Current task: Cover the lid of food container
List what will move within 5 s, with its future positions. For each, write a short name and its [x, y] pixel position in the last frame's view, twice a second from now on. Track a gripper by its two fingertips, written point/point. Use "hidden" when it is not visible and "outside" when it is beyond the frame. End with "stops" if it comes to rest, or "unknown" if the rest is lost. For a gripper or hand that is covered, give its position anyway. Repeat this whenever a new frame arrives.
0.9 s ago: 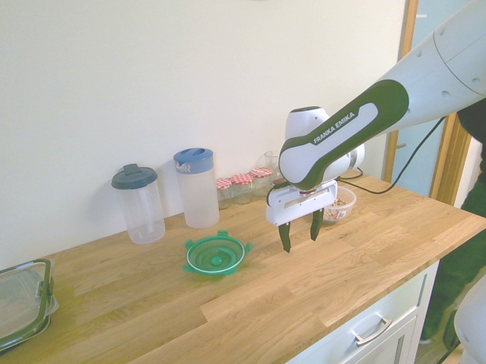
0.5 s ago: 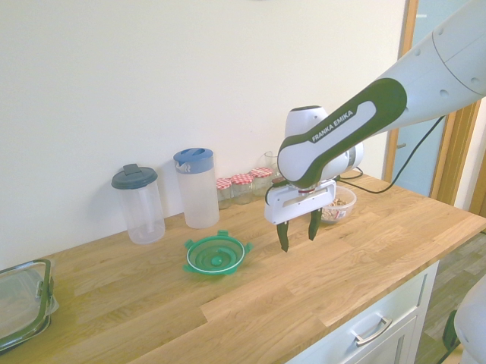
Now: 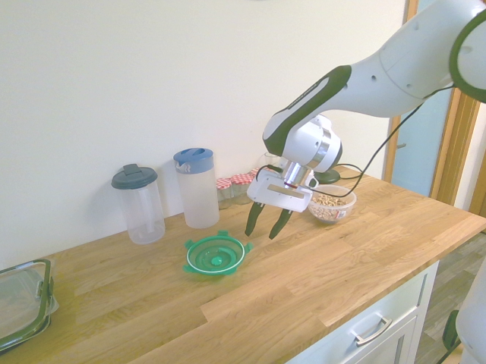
green round container lid: [216, 255] [216, 255] [216, 255] [216, 255] [216, 255] [216, 256] [215, 256] [216, 258] [241, 232] [281, 189] [318, 150]
robot gripper: [248, 236]/[271, 239] [234, 236]/[257, 240] [225, 241]/[246, 245] [219, 243]/[241, 247] [217, 244]/[240, 248] [218, 248]/[238, 251] [224, 253]/[236, 252] [228, 257]/[235, 255] [252, 227]/[256, 225] [289, 178]/[291, 176] [322, 138]/[324, 136]

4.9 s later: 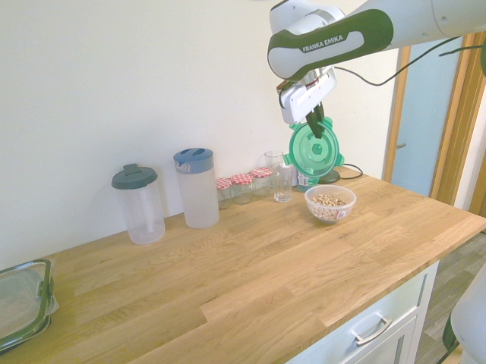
green round container lid: [314, 150] [332, 151] [346, 154] [343, 170] [341, 175] [339, 176] [338, 175] [336, 179] [332, 185] [330, 190] [328, 194]
robot gripper: [318, 138]/[320, 136] [331, 139]/[334, 135] [341, 142]/[344, 137] [337, 161]/[340, 156] [335, 167]/[338, 163] [333, 168]/[336, 163] [331, 168]/[334, 163] [329, 173]/[333, 166] [324, 188]/[332, 159] [312, 192]/[327, 167] [300, 194]/[321, 178]

